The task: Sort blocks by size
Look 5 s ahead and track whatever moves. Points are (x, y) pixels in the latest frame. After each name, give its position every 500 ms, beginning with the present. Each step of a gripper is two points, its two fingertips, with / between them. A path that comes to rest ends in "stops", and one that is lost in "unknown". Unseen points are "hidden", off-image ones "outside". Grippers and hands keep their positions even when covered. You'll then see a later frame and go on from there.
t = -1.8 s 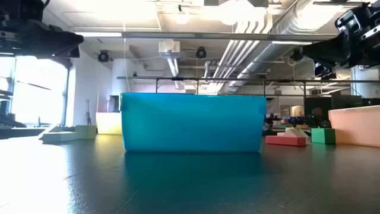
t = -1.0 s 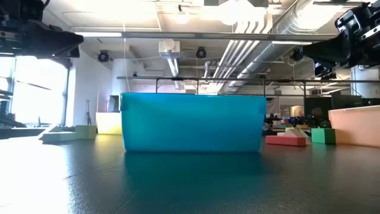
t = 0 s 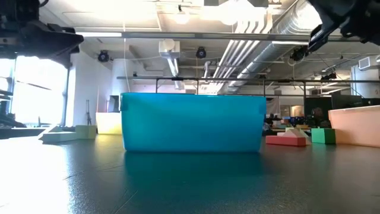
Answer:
green cube: (323, 136) (323, 136) (323, 136) (323, 136) (323, 136) (317, 130) (321, 101) (363, 78) (373, 86) hidden hidden
left gripper: (83, 37)/(82, 40) (83, 37)/(82, 40) (86, 38)/(84, 41) (88, 40)/(87, 43) (90, 41)/(88, 44) stops
right gripper: (302, 0)/(305, 0) (275, 32)/(276, 37) (292, 71)/(286, 72) (310, 110)/(297, 106) (324, 136)/(307, 131) (325, 137)/(310, 134) (326, 108)/(316, 105) (366, 84)/(358, 81) (376, 92)/(367, 89) (366, 93)/(358, 91) (343, 90)/(335, 87)

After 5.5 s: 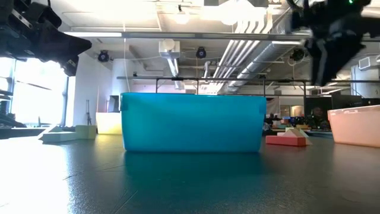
long green block: hidden hidden hidden hidden hidden hidden hidden hidden (18, 27) (108, 49) hidden
left gripper: (91, 43)/(90, 46) (93, 42)/(91, 45) (91, 21)/(90, 25) (96, 28)/(95, 34) outside outside outside outside (0, 33)/(3, 15) (96, 57)/(100, 47) (164, 102)/(169, 98)
right gripper: (321, 86)/(312, 84) (274, 90)/(270, 87) (256, 79)/(254, 75) (244, 61)/(242, 57) (236, 52)/(233, 48) (232, 54)/(229, 50) (227, 56)/(224, 52) (224, 57)/(222, 53) (230, 57)/(228, 54) (246, 53)/(244, 49) (257, 46)/(255, 41)

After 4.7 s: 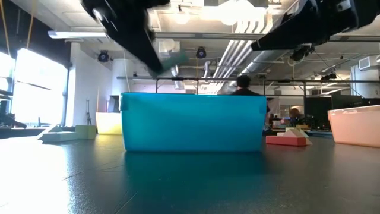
blue plastic bin: (193, 122) (191, 120) (184, 123) stops
left gripper: (160, 73)/(165, 68) (166, 122)/(171, 119) (178, 110)/(183, 107) (170, 70)/(172, 61) (150, 66)/(154, 58) (131, 79)/(139, 73) (119, 83)/(124, 75) (118, 76)/(121, 65) (120, 69)/(121, 59) (76, 94)/(79, 89) (54, 110)/(64, 109)
right gripper: (254, 50)/(251, 46) (259, 43)/(258, 38) (254, 43)/(252, 38) (255, 45)/(252, 40) (254, 46)/(252, 41) (252, 47)/(250, 42) (250, 48)/(247, 44) stops

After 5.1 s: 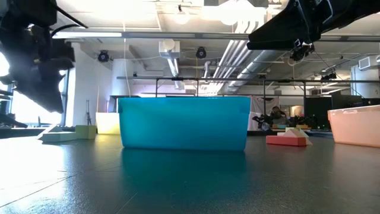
pale triangular block: (52, 132) (51, 132) (52, 126) (75, 101) (122, 90) hidden hidden hidden hidden hidden hidden
left gripper: (51, 112)/(62, 112) (43, 125)/(57, 128) (52, 128)/(61, 128) (75, 105)/(81, 104) (120, 96)/(126, 95) (116, 116)/(124, 115) (117, 111)/(129, 110) (131, 95)/(140, 92) (144, 79)/(151, 75) (152, 70)/(158, 64) (151, 70)/(157, 65)
right gripper: (249, 49)/(247, 45) (249, 49)/(247, 45) (249, 49)/(247, 45) (249, 49)/(247, 45) (249, 49)/(247, 45) (248, 49)/(246, 44) (244, 54)/(242, 43) (240, 66)/(235, 59) (235, 78)/(229, 74) (234, 87)/(226, 84) (236, 90)/(228, 87)

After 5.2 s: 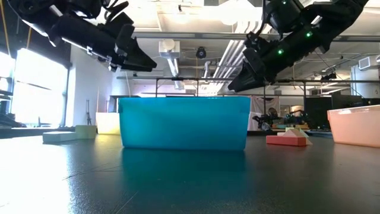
blue block: hidden hidden hidden hidden hidden hidden hidden (319, 74) (355, 83) hidden hidden
right gripper: (237, 92)/(229, 88) (239, 97)/(229, 94) (241, 103)/(230, 99) (237, 113)/(225, 110) (233, 123)/(221, 121) (231, 134)/(221, 133) (239, 117)/(230, 116) (290, 91)/(284, 88) (357, 86)/(354, 83) (379, 103)/(376, 100) (362, 106)/(356, 103)

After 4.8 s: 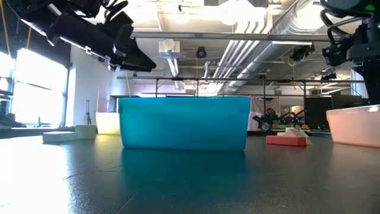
long natural wood block: (286, 135) (286, 135) (286, 135) (286, 135) (286, 135) (282, 132) (270, 120) (259, 107) (221, 67) (197, 81) (191, 97)
right gripper: (379, 113)/(374, 110) (336, 95)/(329, 93) (297, 87)/(289, 86) (285, 117)/(274, 116) (295, 132)/(282, 132) (291, 134)/(281, 133) (279, 123)/(272, 122) (267, 112)/(262, 112) (234, 77)/(226, 71) (211, 90)/(203, 93) (209, 103)/(199, 100)

